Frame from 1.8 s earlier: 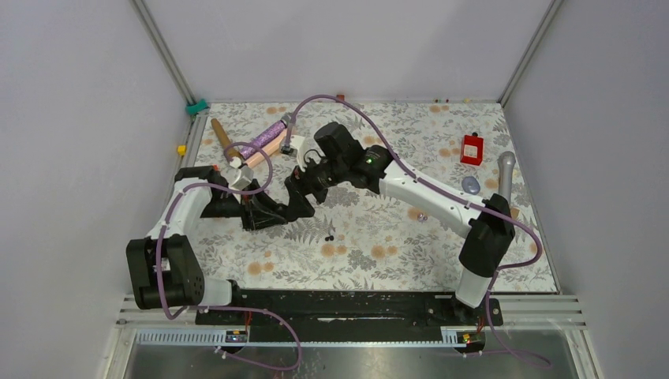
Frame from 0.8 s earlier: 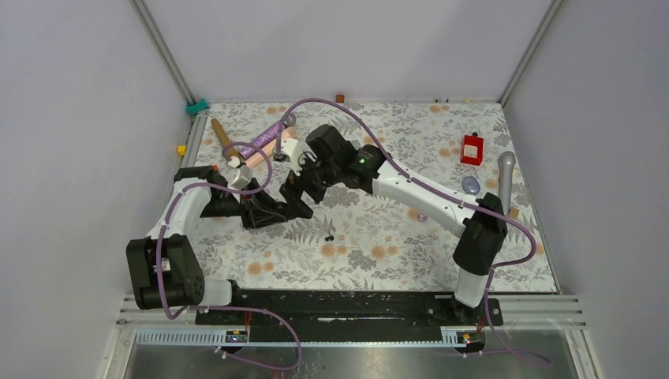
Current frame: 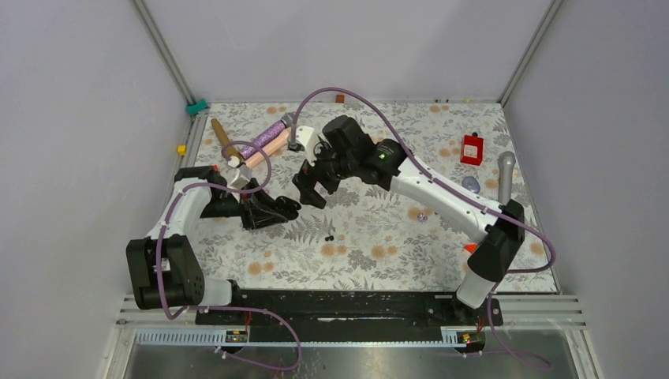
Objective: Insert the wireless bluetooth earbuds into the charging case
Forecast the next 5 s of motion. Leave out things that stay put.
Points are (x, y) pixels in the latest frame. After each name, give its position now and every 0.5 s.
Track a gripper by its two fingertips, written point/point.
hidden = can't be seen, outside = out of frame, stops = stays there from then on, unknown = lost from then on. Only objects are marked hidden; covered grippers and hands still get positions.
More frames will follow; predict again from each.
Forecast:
black charging case: (287, 205) (285, 204) (284, 204) (284, 204) (284, 204) (284, 204) (284, 204) (284, 204) (283, 200) (292, 184) (301, 170)
black earbud: (329, 238) (329, 238) (329, 238) (329, 238) (329, 238) (329, 238) (329, 238) (329, 238) (342, 214) (361, 186) (360, 174)
robot's left gripper: (288, 211)/(288, 217) (285, 209)/(285, 215) (285, 209)/(285, 215) (285, 209)/(285, 215) (285, 209)/(285, 215) (284, 208)/(284, 215) (284, 208)/(284, 215) (284, 208)/(284, 215) (284, 208)/(284, 214) (288, 182)/(287, 189) (302, 175)/(301, 181)
robot's right gripper: (302, 201)/(314, 174) (318, 224)/(327, 213) (324, 235)/(329, 223) (328, 240)/(330, 229) (327, 240)/(329, 230) (328, 241)/(329, 232) (328, 241)/(330, 234) (329, 239)/(329, 236) (337, 219)/(337, 217) (363, 182)/(363, 181) (364, 174)/(365, 172)

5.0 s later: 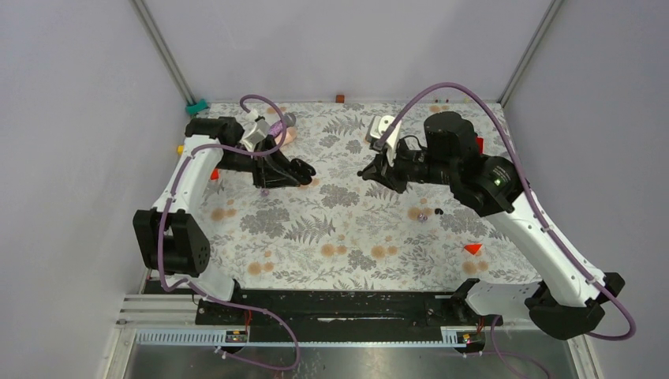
black charging case: (302, 170) (303, 171) (313, 202) (314, 212) (311, 213) (311, 213) (310, 213) (309, 209) (309, 202) (309, 195) (311, 180)
black earbud: (360, 174) (333, 175) (317, 197) (312, 206) hidden hidden hidden hidden hidden hidden hidden
robot's left gripper: (302, 175)/(301, 181) (304, 176)/(302, 182) (317, 210)/(314, 217) (314, 212)/(311, 220) (314, 212)/(311, 220) (313, 212)/(310, 220) (312, 212)/(309, 220) (310, 211)/(308, 219) (310, 209)/(308, 217) (309, 199)/(306, 207) (310, 194)/(310, 201)
robot's right gripper: (362, 173)/(363, 172) (335, 174)/(335, 172) (311, 194)/(311, 193) (312, 202)/(312, 200) (306, 207)/(306, 206) (304, 206)/(304, 204) (303, 206)/(303, 205) (301, 209)/(301, 203) (304, 213)/(305, 198) (342, 212)/(344, 183) (364, 194)/(372, 164)

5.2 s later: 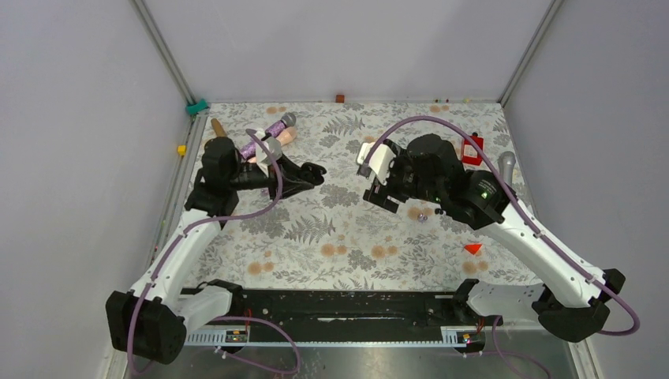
robot's right gripper: (371, 193)/(381, 163) (395, 197)/(414, 169) (357, 156)/(375, 128) (307, 174)/(324, 146) (304, 183)/(321, 153) (304, 182)/(321, 152) (344, 194)/(357, 156) (414, 208)/(432, 181) (437, 202)/(450, 186) (442, 198)/(448, 186) (441, 203)/(445, 195)

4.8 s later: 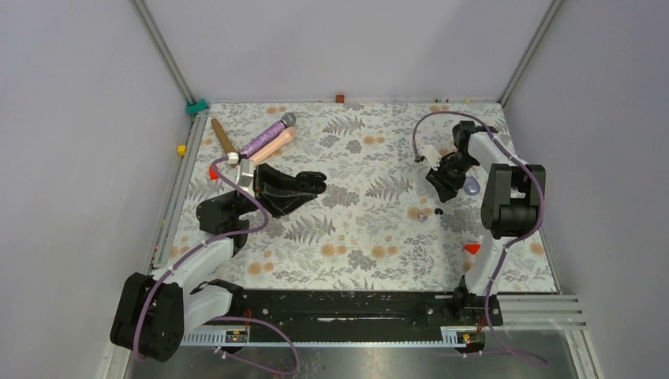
black charging case: (311, 181) (311, 181) (311, 181) (311, 181) (311, 181) (311, 181) (311, 181) (312, 180) (313, 179) (324, 186) (332, 193)
black earbud: (438, 211) (438, 211) (437, 212) (436, 214) (435, 217) (434, 220) (432, 207) (404, 184) (359, 172) (348, 184) (349, 198)
robot's left gripper: (316, 184)/(317, 192) (316, 184)/(317, 192) (316, 184)/(317, 192) (316, 184)/(317, 192) (316, 184)/(317, 192) (316, 184)/(317, 192) (316, 184)/(317, 192) (316, 183)/(317, 191) (317, 182)/(318, 190) (328, 190)/(328, 197) (334, 198)/(334, 205)
robot's right gripper: (442, 201)/(446, 193) (441, 205)/(444, 197) (438, 210)/(440, 205) (436, 213)/(439, 205) (435, 217)/(437, 211) (435, 219)/(435, 218) (435, 208)/(435, 208) (413, 167)/(413, 167) (362, 167)/(362, 167) (353, 180)/(353, 180) (348, 196)/(348, 196)

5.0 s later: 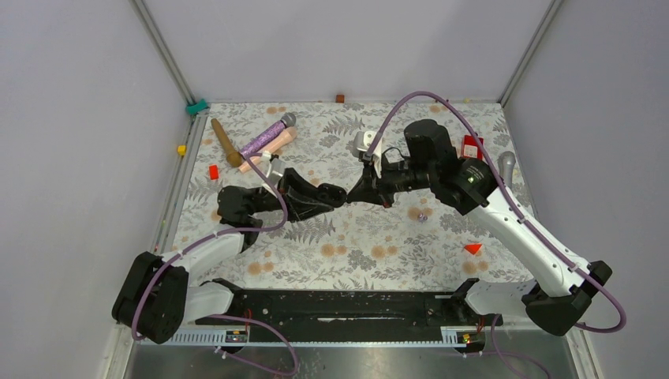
robot's right gripper: (348, 197)/(348, 197) (344, 200)/(344, 200) (344, 200)/(344, 200) (342, 201)/(342, 201) (341, 201)/(341, 201) (341, 201)/(341, 201) (340, 202)/(340, 202) (340, 211)/(341, 200) (347, 201)/(350, 184) (340, 190)/(345, 175) (342, 184)/(349, 169)

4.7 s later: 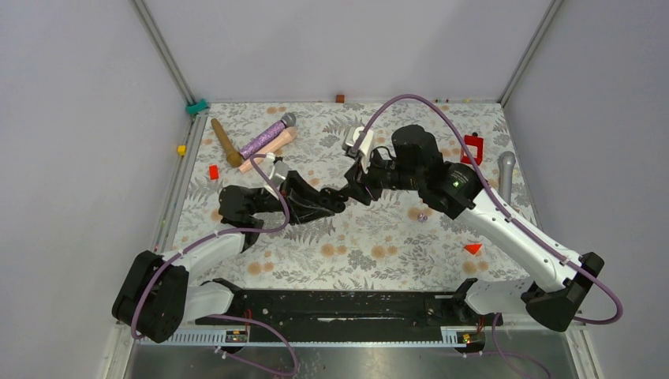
black charging case: (333, 199) (333, 201) (332, 197) (335, 178) (331, 165) (315, 165) (303, 174) stops
robot's left gripper: (336, 203)/(335, 211) (336, 204)/(335, 211) (335, 198)/(335, 205) (336, 177)/(337, 183) (343, 164)/(346, 165) (308, 163)/(312, 161) (304, 176)/(309, 174) (304, 178)/(308, 175) (301, 180)/(307, 176) (297, 181)/(309, 174) (290, 182)/(308, 172)
robot's right gripper: (339, 190)/(345, 175) (342, 182)/(349, 168) (354, 180)/(372, 150) (396, 193)/(416, 165) (420, 183)/(448, 163) stops

